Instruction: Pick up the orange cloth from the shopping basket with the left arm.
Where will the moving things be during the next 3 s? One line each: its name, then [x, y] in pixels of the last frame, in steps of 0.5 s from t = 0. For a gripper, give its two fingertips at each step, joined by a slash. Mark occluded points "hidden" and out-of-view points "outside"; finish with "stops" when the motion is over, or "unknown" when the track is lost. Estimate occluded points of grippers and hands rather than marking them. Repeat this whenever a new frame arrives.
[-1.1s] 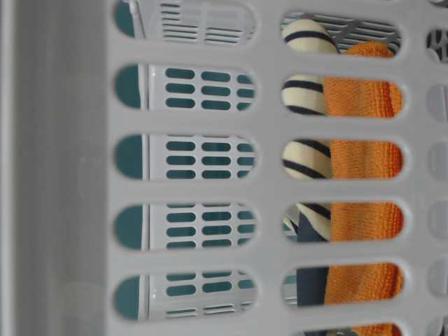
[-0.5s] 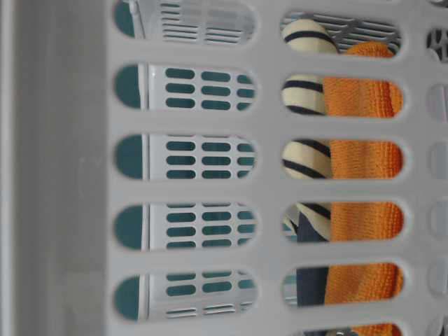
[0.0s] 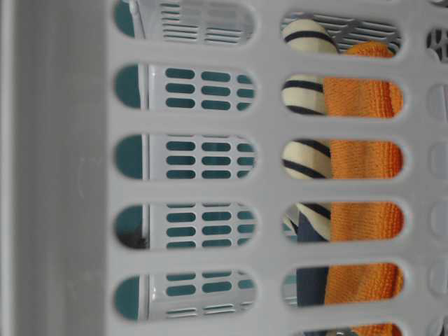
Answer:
black robot gripper: [146, 241]/[145, 248] [280, 197]/[280, 206] [350, 183]/[349, 194] [386, 172]/[384, 186] outside outside outside

